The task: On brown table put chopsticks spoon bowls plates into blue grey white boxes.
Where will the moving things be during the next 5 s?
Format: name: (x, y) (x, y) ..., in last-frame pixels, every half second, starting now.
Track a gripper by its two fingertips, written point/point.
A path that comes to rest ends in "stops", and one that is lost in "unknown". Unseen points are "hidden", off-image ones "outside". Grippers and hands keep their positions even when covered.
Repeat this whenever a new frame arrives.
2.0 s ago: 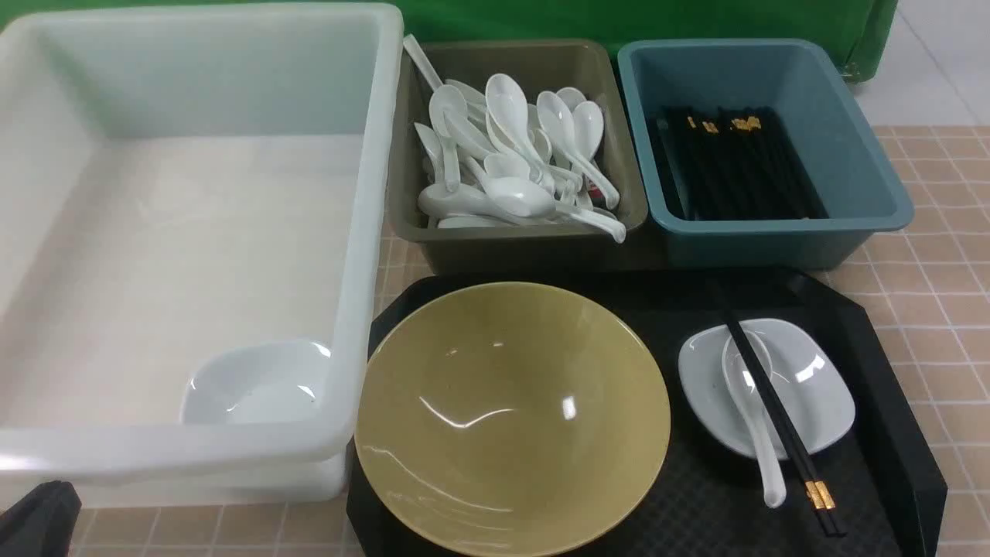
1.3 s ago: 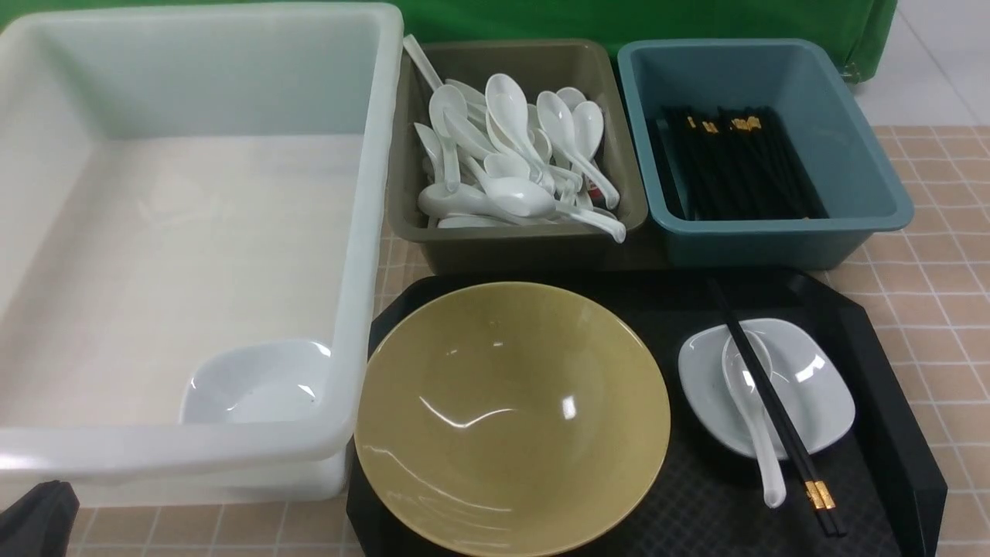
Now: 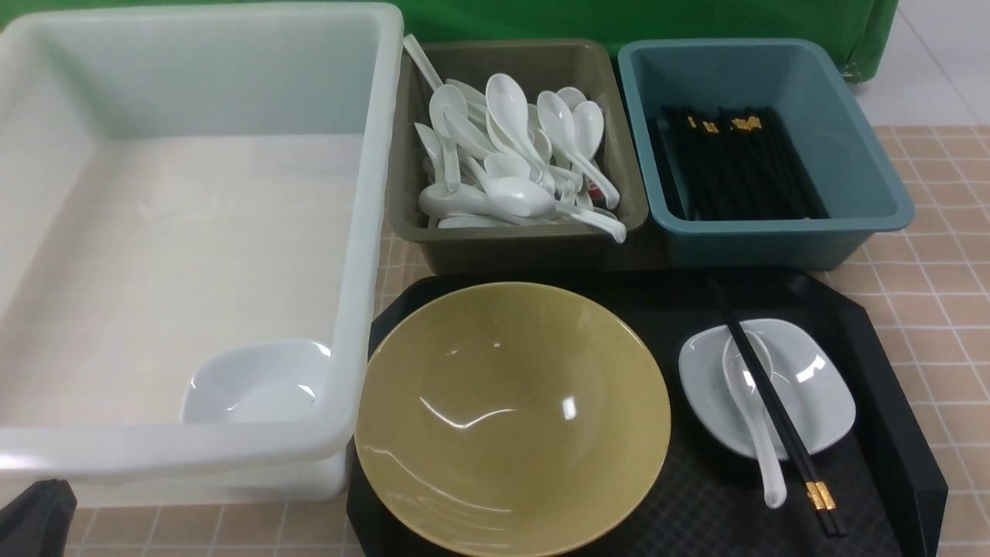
black chopsticks with gold bands: (775, 408) (775, 408) (775, 408) (775, 408) (775, 408) (775, 408) (776, 407) (774, 348) (757, 131) (751, 115) (749, 166)
robot's left gripper: (61, 496)/(61, 496) (37, 431)/(37, 431) (78, 430)/(78, 430) (91, 340)/(92, 340) (360, 415)/(361, 415) (416, 452)/(416, 452) (408, 448)/(408, 448) (421, 414)/(421, 414) (450, 202)/(451, 202) (504, 84)/(504, 84) (416, 189)/(416, 189)
robot's right gripper: outside outside outside outside (854, 394)/(862, 389) (748, 384)/(798, 359) (741, 395)/(769, 382) (753, 367)/(770, 360) (732, 76)/(751, 70) (735, 97)/(770, 94) (745, 183)/(800, 163)

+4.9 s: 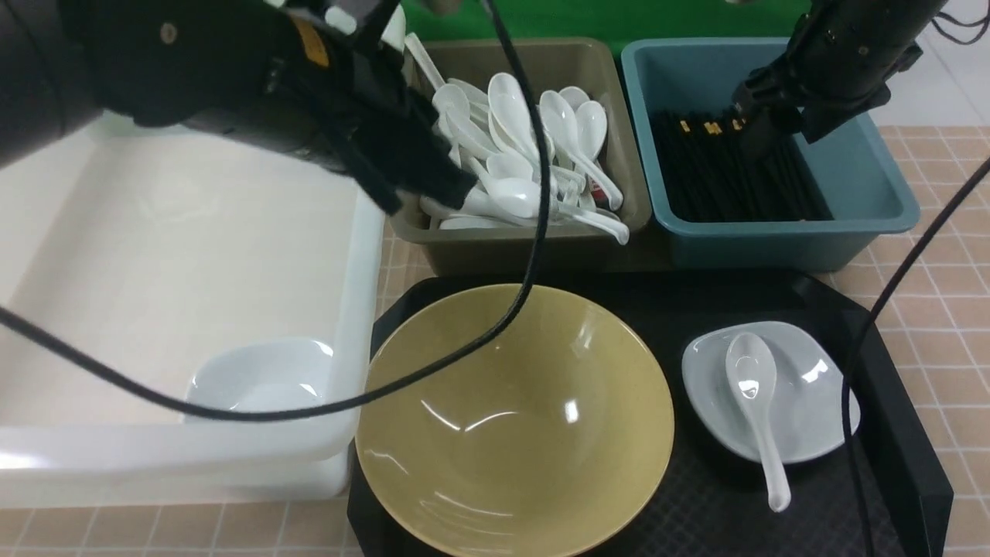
white soup spoon: (756, 410) (756, 410) (756, 410) (767, 416) (780, 413) (777, 414) (776, 419) (770, 376) (732, 201) (588, 135) (580, 140)
small white square dish: (770, 391) (770, 391) (770, 391) (770, 391) (758, 388) (758, 388) (760, 394) (754, 387) (750, 366) stops
robot's left gripper: (432, 155)/(433, 155) (398, 282)/(399, 282) (409, 274)/(409, 274) (411, 269)/(411, 269) (409, 271)/(410, 271) (335, 257)/(335, 257) (349, 255)/(350, 255) (350, 255)/(350, 255) (269, 207)/(269, 207) (328, 186)/(329, 186) (407, 164)/(407, 164)
robot's right gripper: (746, 157)/(800, 141) (751, 392)/(807, 369) (728, 410)/(785, 397) (740, 421)/(777, 412) (762, 371)/(766, 370) (790, 354)/(796, 350) (749, 434)/(793, 398) (753, 411)/(765, 402) (723, 214)/(729, 210) (557, 48)/(573, 44) (549, 67)/(596, 41)

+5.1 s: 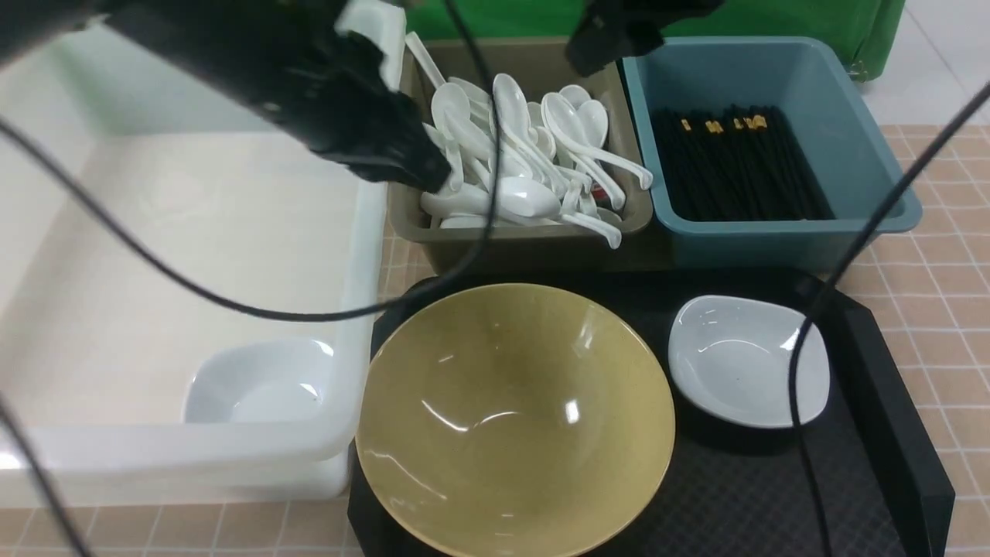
large yellow bowl: (514, 418) (514, 418) (531, 427) (518, 309) (275, 161) (68, 189) (68, 226) (85, 217) (84, 260) stops
robot's left gripper: (444, 180)/(445, 181) (471, 265)/(501, 296) (493, 332)/(505, 344) (494, 237)/(495, 238) (54, 124)/(55, 123) outside outside outside/(19, 209) outside (300, 124)/(300, 124) (629, 281)/(630, 282)
robot's right gripper: (575, 65)/(620, 39) (705, 157)/(729, 134) (718, 183)/(735, 164) (643, 86)/(645, 82) (424, 94)/(425, 87) (411, 97)/(412, 90) (418, 116)/(420, 109) (419, 122)/(421, 114) (429, 119)/(431, 110) (674, 71)/(679, 65) (902, 206)/(908, 200)

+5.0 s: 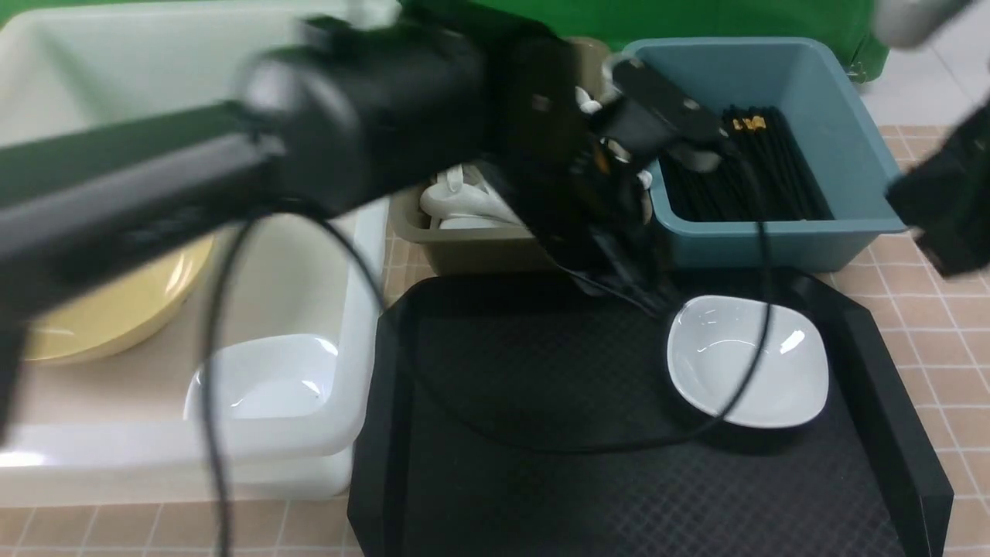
small white square dish: (749, 362) (749, 362) (752, 367) (502, 167) (388, 199) (308, 289) (248, 364) (263, 383) stops
robot's left gripper: (629, 281)/(630, 282) (680, 316)/(726, 351) (694, 334)/(711, 345) (509, 92)/(510, 93) (167, 233)/(168, 234) (204, 309)/(206, 309) (182, 314)/(218, 325) (70, 216)/(100, 224) (43, 411)/(43, 411) outside outside
robot's right gripper: (902, 206)/(908, 200) (946, 292)/(952, 286) (927, 260)/(933, 254) (735, 173)/(740, 166) (453, 226)/(456, 217) (493, 222)/(496, 213) (534, 214)/(536, 204) (566, 211)/(571, 199) (754, 321)/(761, 304) (894, 331)/(903, 308) (878, 376)/(887, 351)

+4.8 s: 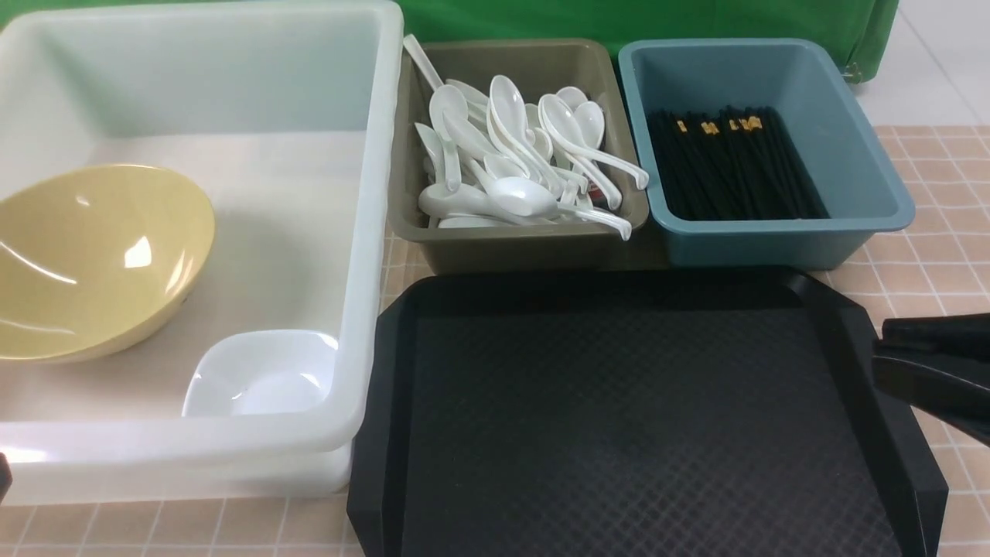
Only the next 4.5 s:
robot's left gripper: outside outside outside outside outside (8, 434)/(8, 434) (74, 498)/(74, 498) stops
robot's right gripper: (880, 370)/(889, 347) (972, 376)/(977, 368) outside outside stops

